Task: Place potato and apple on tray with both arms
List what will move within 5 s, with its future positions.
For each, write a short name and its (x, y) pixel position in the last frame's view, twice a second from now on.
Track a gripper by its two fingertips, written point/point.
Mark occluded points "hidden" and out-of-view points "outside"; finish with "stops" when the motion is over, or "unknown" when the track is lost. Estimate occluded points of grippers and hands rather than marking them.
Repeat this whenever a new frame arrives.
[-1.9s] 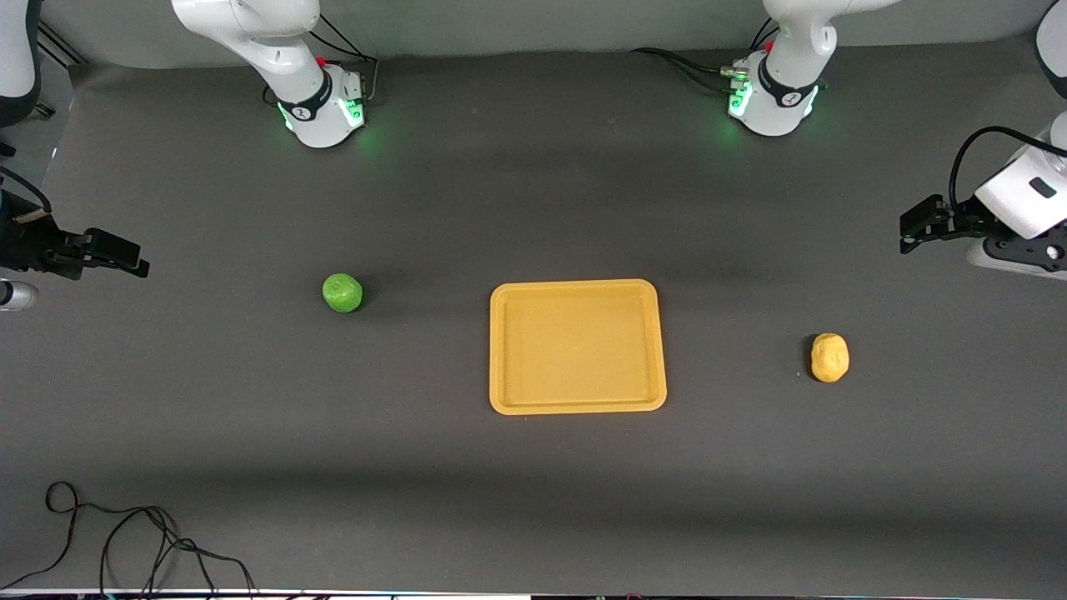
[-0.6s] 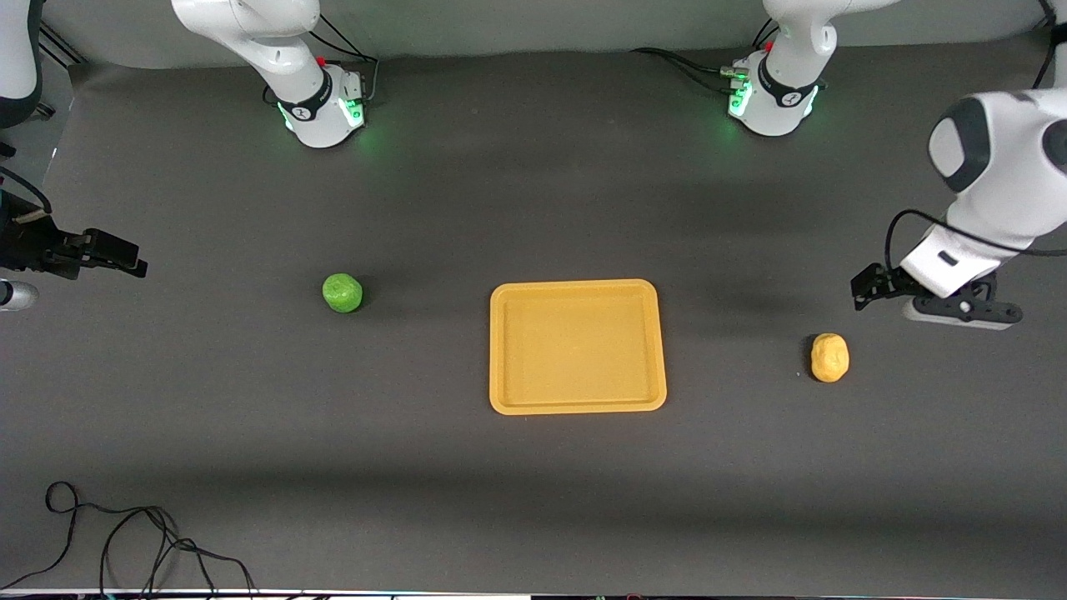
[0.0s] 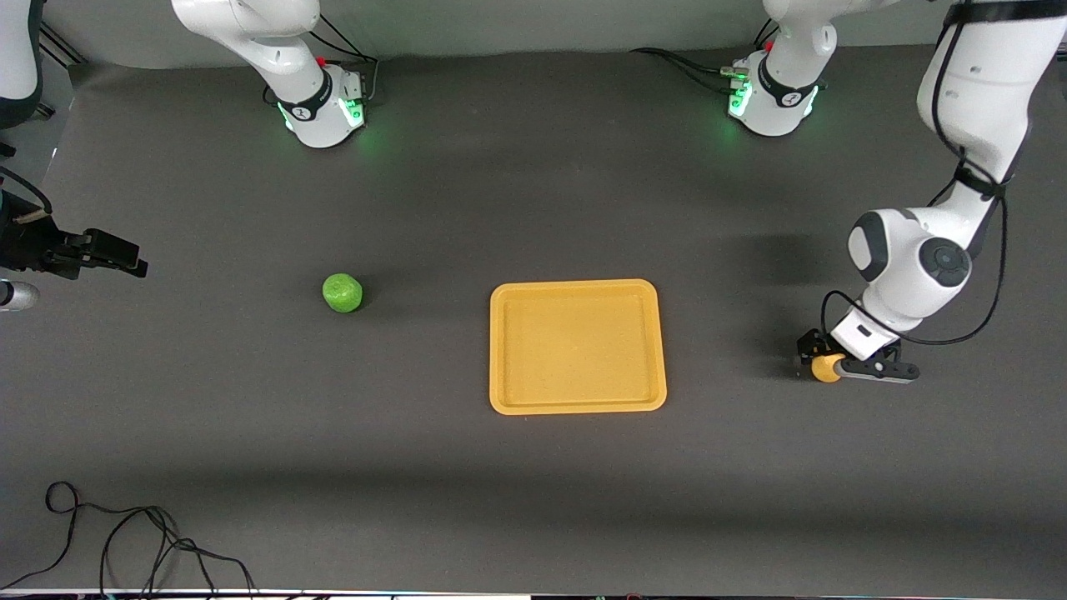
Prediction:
yellow potato: (829, 357) (832, 355) (767, 351) (694, 345) (633, 337) stops
green apple: (342, 292) (342, 292) (342, 292) (342, 292) (342, 292) (342, 292) (342, 292) (342, 292) (340, 291) (324, 289) (296, 283)
robot's left gripper: (805, 359)/(849, 364) (811, 363)/(841, 366) (792, 361)/(823, 362) (666, 356)/(696, 352) (610, 342)/(638, 337) (618, 346)/(647, 341) (623, 354)/(658, 349) (688, 361)/(740, 353) (803, 297)/(868, 299) (860, 270)/(927, 275) (888, 275)/(956, 277)
robot's right gripper: (81, 273)/(143, 271) (81, 273)/(143, 271) (82, 273)/(144, 271) (107, 272)/(169, 270) (187, 240)/(248, 236) (224, 218)/(279, 213) (286, 278)/(334, 274) (322, 305)/(363, 302) (331, 304)/(366, 302) (314, 304)/(346, 302) (257, 298)/(298, 297)

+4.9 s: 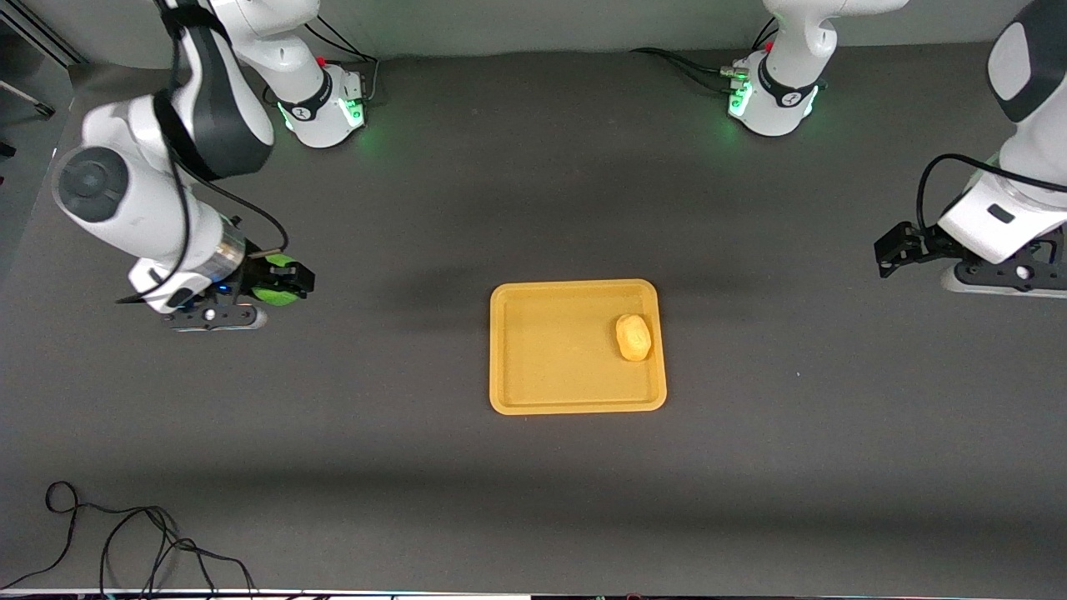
green apple: (277, 280) (380, 297) (483, 313) (568, 328) (567, 335) stops
robot's right gripper: (264, 296)/(303, 294) (350, 317)/(392, 318) (523, 293)/(563, 299) (549, 336)/(582, 341) (548, 345)/(580, 350) (545, 345)/(589, 353) (523, 308)/(576, 318) (378, 283)/(443, 288) (190, 269)/(256, 268) (88, 266)/(151, 268) (70, 268)/(135, 270)

